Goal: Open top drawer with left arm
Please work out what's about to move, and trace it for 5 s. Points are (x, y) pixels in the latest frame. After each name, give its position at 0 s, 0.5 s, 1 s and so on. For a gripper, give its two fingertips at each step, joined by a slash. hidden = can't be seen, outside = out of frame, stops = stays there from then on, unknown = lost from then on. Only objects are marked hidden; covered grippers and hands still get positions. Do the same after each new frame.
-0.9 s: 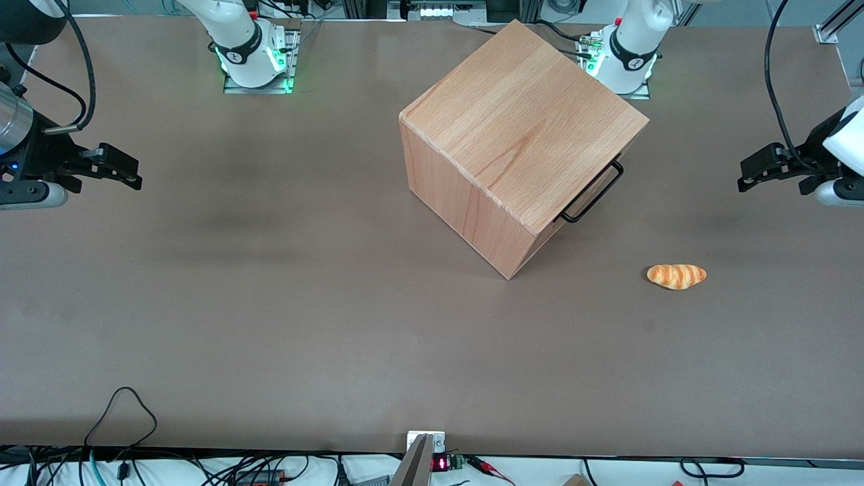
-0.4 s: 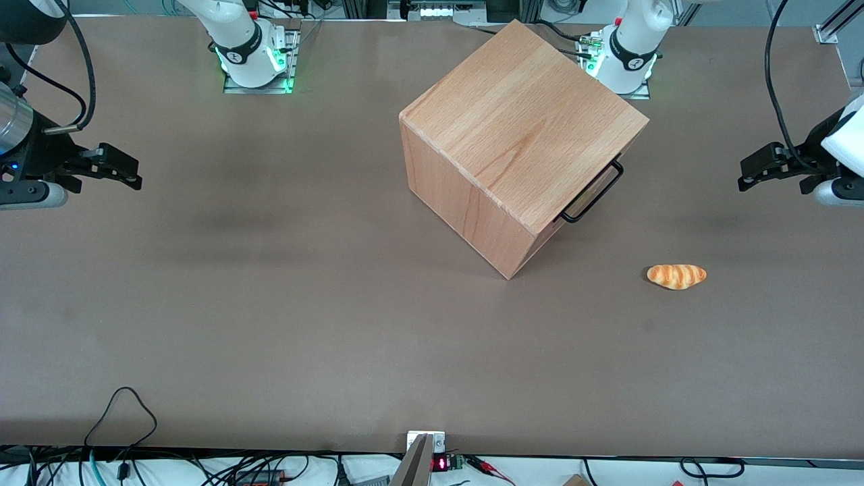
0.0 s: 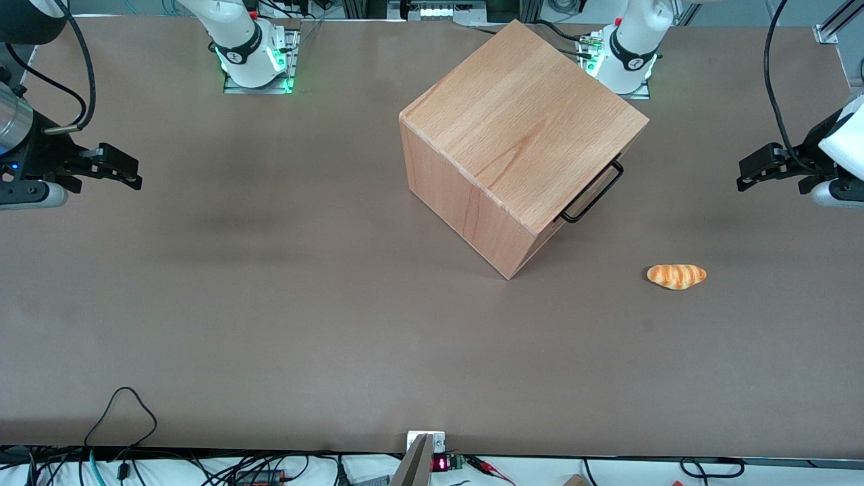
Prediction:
wooden top drawer with black handle: (525, 150) (525, 150) (525, 150) (525, 150) (525, 150) (525, 150) (525, 150) (525, 150) (536, 158) (581, 197) (605, 216)
gripper: (741, 185)/(799, 188) (718, 194)/(773, 198) (655, 208)/(703, 223) (612, 203)/(654, 222) (599, 201)/(637, 221) (594, 198)/(632, 219) (594, 199)/(629, 225) (589, 201)/(621, 228) (593, 211)/(627, 237) (643, 251)/(683, 273) (672, 272)/(716, 292)

